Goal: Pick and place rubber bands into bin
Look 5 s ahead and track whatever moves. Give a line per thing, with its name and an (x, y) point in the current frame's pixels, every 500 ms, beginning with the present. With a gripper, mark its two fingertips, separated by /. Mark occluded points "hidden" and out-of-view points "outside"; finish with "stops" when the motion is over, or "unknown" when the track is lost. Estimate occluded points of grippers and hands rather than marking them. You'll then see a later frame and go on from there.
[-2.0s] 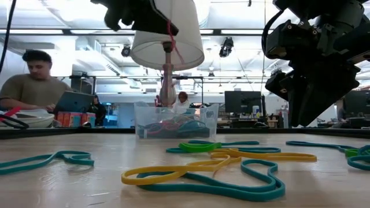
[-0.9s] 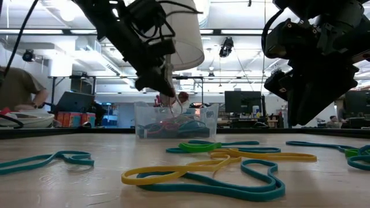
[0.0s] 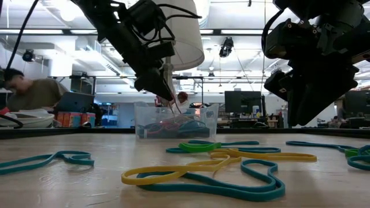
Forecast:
pink rubber band: (174, 110) (173, 115) (172, 120) (170, 123) stops
teal rubber band: (223, 143) (223, 143) (223, 143) (223, 143) (223, 143) (223, 143) (223, 143) (223, 143) (224, 143) (233, 137) (238, 113)
robot's left gripper: (169, 95)/(170, 98) (161, 102)/(161, 104) (171, 96)/(170, 99) (173, 93)/(173, 95) (178, 87)/(175, 88) (147, 20)/(134, 15) outside outside stops
robot's right gripper: (299, 124)/(293, 125) (299, 124)/(293, 125) (298, 123)/(292, 124) (298, 124)/(292, 125) (273, 117)/(268, 117) (261, 124)/(258, 123) (247, 119)/(244, 119) (230, 138)/(228, 137) (234, 154)/(232, 153) (247, 152)/(247, 152) (248, 95)/(248, 95)

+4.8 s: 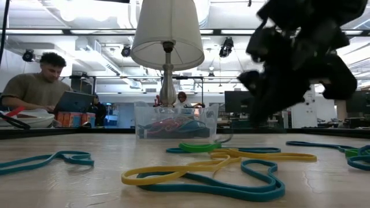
teal rubber band: (245, 128) (228, 90) (210, 56) (187, 80) (184, 98) (183, 110) (183, 116) stops
robot's left gripper: outside outside outside (128, 0)/outside (129, 0)/outside (128, 1)/outside (128, 3)/(114, 2) (128, 15)/(111, 15) (107, 44)/(80, 43) (120, 77)/(89, 78) (122, 111)/(94, 110)
robot's right gripper: (252, 122)/(252, 122) (234, 61)/(234, 61) (211, 50)/(211, 50) (186, 74)/(186, 74) (180, 97)/(180, 97) (180, 99)/(180, 98) (184, 84)/(185, 82) (214, 59)/(210, 59) (245, 24)/(238, 26) (261, 25)/(253, 28) (262, 28)/(254, 30)

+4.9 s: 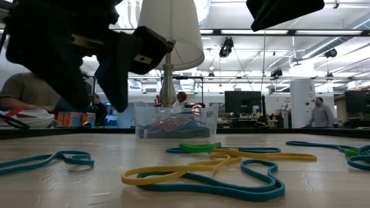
teal rubber band: (42, 162) (42, 162) (42, 162) (42, 162) (42, 162) (42, 162) (67, 154) (93, 142) (118, 120) (143, 98) (163, 85)
robot's left gripper: (122, 110)/(92, 110) (123, 123)/(96, 122) (116, 142)/(92, 145) (98, 147)/(71, 150) (96, 155)/(69, 160) (91, 164)/(69, 169) (109, 155)/(109, 155) (160, 107)/(160, 107) (170, 60)/(170, 60) (171, 30)/(171, 30) (174, 61)/(174, 61)
robot's right gripper: (262, 27)/(254, 30) (261, 28)/(255, 30) (263, 31)/(257, 34) stops

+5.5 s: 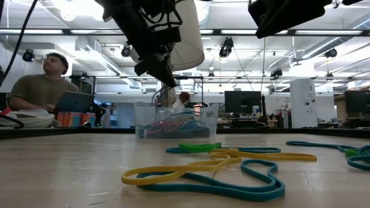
teal rubber band: (163, 106) (164, 112) (165, 121) stops
green rubber band: (200, 147) (200, 147) (200, 147) (200, 147) (200, 147) (200, 147) (200, 147) (200, 147) (200, 147) (200, 147) (206, 139)
robot's left gripper: (172, 85)/(172, 85) (170, 89)/(170, 90) (170, 85)/(170, 89) (167, 67)/(163, 68) (134, 68)/(123, 68) (131, 72)/(120, 74) stops
robot's right gripper: (263, 35)/(259, 37) (263, 35)/(259, 37) (265, 41)/(261, 42) (262, 57)/(257, 59) (224, 93)/(219, 92) (210, 127)/(206, 125) (212, 129)/(205, 127) (217, 143)/(207, 139) (214, 142)/(209, 140) (218, 145)/(214, 144) (216, 138)/(216, 138)

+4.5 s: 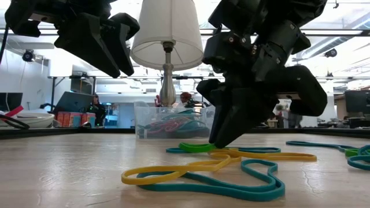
green rubber band: (200, 147) (206, 139) (209, 115) (201, 97) (193, 98) (195, 109) (193, 117) (192, 125) (191, 128) stops
robot's left gripper: (131, 73)/(120, 75) (131, 73)/(120, 75) (132, 72)/(122, 74) (132, 72)/(122, 74) (132, 72)/(122, 74) (133, 72)/(123, 74) (140, 66)/(130, 69) (159, 61)/(149, 63) (180, 109)/(171, 110) (194, 137)/(185, 137) (178, 146)/(167, 145)
robot's right gripper: (218, 145)/(214, 144) (216, 138)/(216, 138) (218, 102)/(217, 102) (203, 85)/(203, 85) (196, 88)/(196, 88) (199, 99)/(199, 97) (200, 86)/(200, 85) (234, 44)/(232, 45) (263, 14)/(258, 16) stops

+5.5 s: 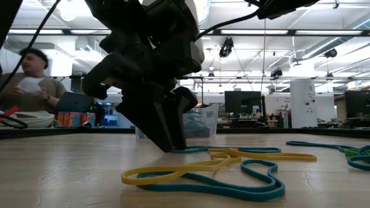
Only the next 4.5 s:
teal rubber band: (225, 150) (225, 150) (226, 150) (219, 145) (205, 124) (191, 105) (179, 79) (173, 93) (169, 108) (171, 121)
robot's left gripper: (177, 160)/(166, 162) (178, 169)/(168, 172) (173, 169)/(172, 169) (170, 132)/(170, 132) (178, 91)/(178, 91) (177, 69)/(177, 69) (173, 38)/(173, 38) (173, 63)/(173, 63) (165, 82)/(165, 82) (168, 81)/(168, 85)
robot's right gripper: (264, 15)/(259, 17) (264, 16)/(260, 19) (264, 18)/(260, 20) (265, 19)/(261, 21) (266, 20)/(262, 22) (266, 20)/(262, 22) (266, 20)/(262, 22) (266, 21)/(262, 23) (267, 23)/(263, 25) (279, 46)/(275, 48)

